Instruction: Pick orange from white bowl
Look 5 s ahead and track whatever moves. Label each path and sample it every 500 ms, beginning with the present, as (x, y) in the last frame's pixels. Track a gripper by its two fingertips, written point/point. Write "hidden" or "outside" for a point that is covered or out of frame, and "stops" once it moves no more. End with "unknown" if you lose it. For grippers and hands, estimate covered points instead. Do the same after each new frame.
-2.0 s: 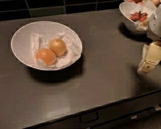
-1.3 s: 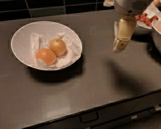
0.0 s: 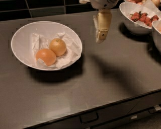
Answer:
robot gripper: (99, 42)/(80, 2) (94, 40)/(75, 2) (87, 39)/(65, 4) (82, 40)/(60, 8) (79, 40)/(56, 10) (77, 40)/(54, 11) (75, 41)/(53, 15) (73, 42)/(51, 18) (72, 43)/(49, 17) (67, 44)/(45, 19) (64, 45)/(42, 20)

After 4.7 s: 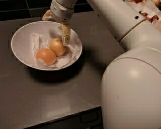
robot gripper: (66, 45)/(44, 19) (64, 45)/(41, 21) (63, 43)/(40, 18) (62, 39)/(38, 13) (62, 38)/(36, 10) (62, 42)/(37, 15) (61, 47)/(37, 21) (62, 51)/(39, 25) (65, 54)/(42, 29) (65, 55)/(45, 33) (64, 55)/(46, 35)

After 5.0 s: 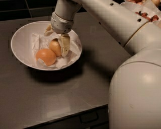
robot gripper: (64, 55)/(46, 35) (64, 56)/(48, 38) (64, 56)/(48, 40) (64, 56)/(48, 40) (64, 56)/(48, 40) (63, 56)/(47, 40) (63, 56)/(47, 41) (64, 57)/(48, 42) (65, 58)/(49, 43) (62, 57)/(50, 44) (62, 56)/(51, 45)

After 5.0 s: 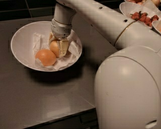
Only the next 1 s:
yellowish orange: (58, 48) (59, 45) (59, 41)
robot gripper: (62, 56)/(51, 45) (63, 54)/(51, 41) (63, 50)/(50, 36)

